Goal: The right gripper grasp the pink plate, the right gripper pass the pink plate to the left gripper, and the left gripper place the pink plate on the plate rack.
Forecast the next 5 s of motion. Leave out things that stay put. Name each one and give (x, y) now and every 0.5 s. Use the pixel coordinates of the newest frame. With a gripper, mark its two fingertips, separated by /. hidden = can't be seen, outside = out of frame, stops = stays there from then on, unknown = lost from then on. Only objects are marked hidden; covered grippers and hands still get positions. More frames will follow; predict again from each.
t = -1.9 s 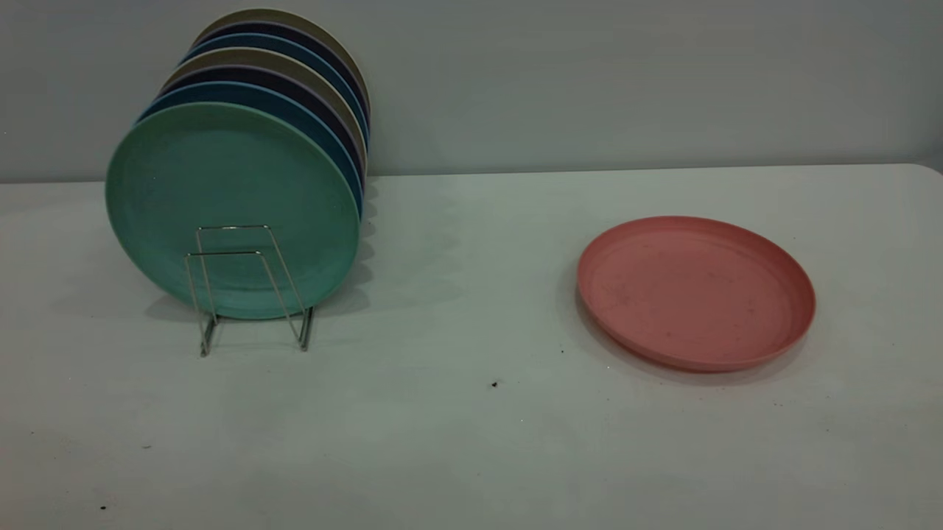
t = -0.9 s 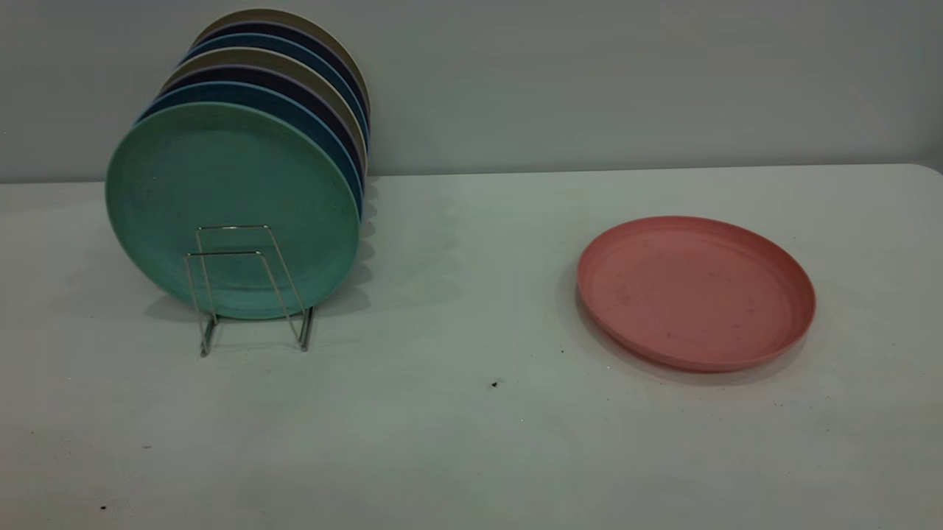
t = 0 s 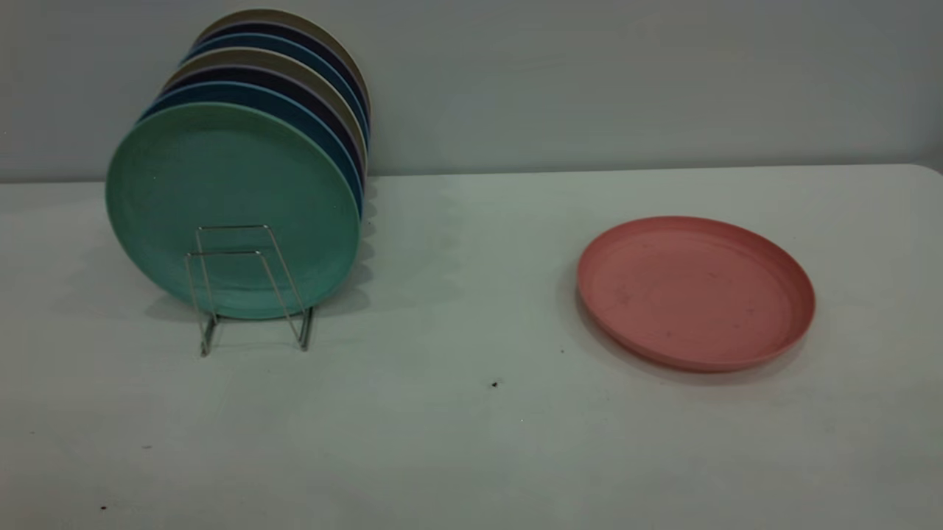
pink plate: (695, 293) (695, 293) (695, 293) (695, 293) (695, 293) (695, 293) (675, 288) (642, 283) (642, 283) (639, 283) (634, 282)
robot's left gripper: outside outside outside/(25, 200) (91, 171)/(141, 150) (93, 174)/(143, 154) (93, 174)/(142, 154) (93, 172)/(142, 153) (92, 172)/(141, 152) (92, 171)/(141, 153) (91, 169)/(141, 152) (97, 177)/(145, 158)
robot's right gripper: outside outside (909, 133)/outside (875, 151)/(909, 172) (864, 235)/(889, 255) (831, 292)/(854, 313) (796, 300)/(818, 321) (764, 295)/(785, 316) (759, 285)/(779, 306) (724, 290)/(746, 309) (727, 297)/(728, 298)

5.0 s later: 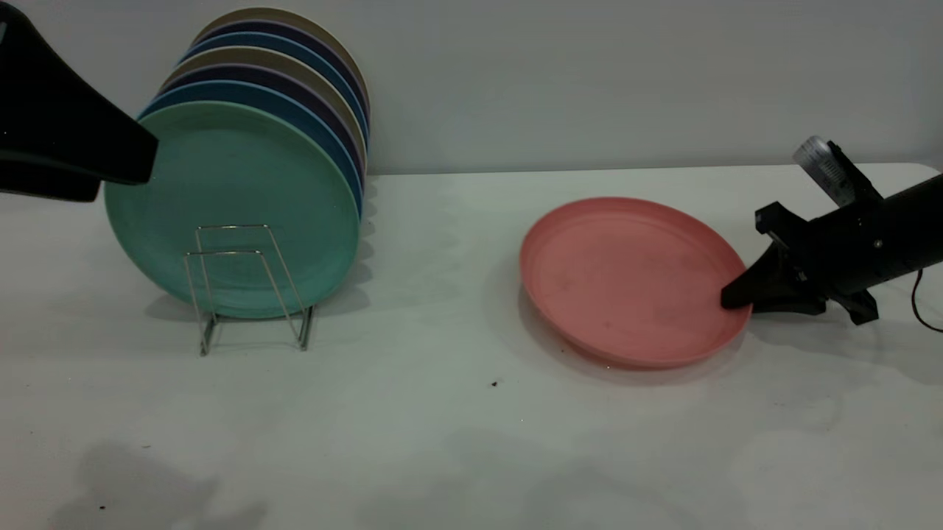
pink plate: (637, 283) (610, 273) (565, 272) (492, 281) (429, 281) (381, 267) (371, 256) (337, 223) (199, 151) (185, 104) (187, 78)
robot's left gripper: (96, 176)/(144, 157) (116, 188)/(162, 162) (234, 227)/(272, 197) (283, 261)/(317, 227) (291, 247)/(321, 215) (288, 238)/(297, 230) (287, 207)/(294, 203) (273, 156)/(280, 156) (179, 50)/(182, 56) outside outside
robot's right gripper: (728, 300)/(729, 301) (719, 262)/(720, 263) (666, 278)/(667, 279) (609, 275)/(610, 276) (531, 275)/(531, 276) (507, 246)/(511, 252) (545, 166)/(569, 216) (747, 181)/(770, 210) (861, 278)/(898, 291) stops

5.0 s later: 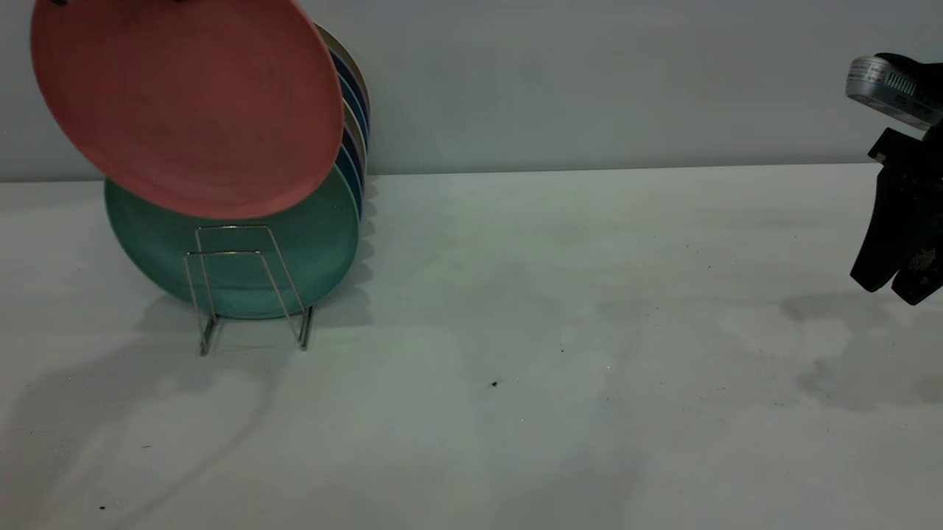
pink plate: (187, 78) (176, 117) (180, 159) (190, 187) (200, 212) (215, 227) (227, 239) stops
robot's left gripper: outside (194, 10)/(194, 20) (195, 68)/(195, 77) (206, 104)/(205, 112) (205, 112)/(202, 131) (196, 104)/(188, 143) (134, 46)/(132, 83) outside outside outside outside
robot's right gripper: (864, 280)/(901, 292) (863, 279)/(901, 292) (863, 278)/(900, 290) (862, 277)/(900, 289) (862, 277)/(899, 289) (862, 277)/(900, 289) (862, 277)/(901, 289) outside outside outside outside

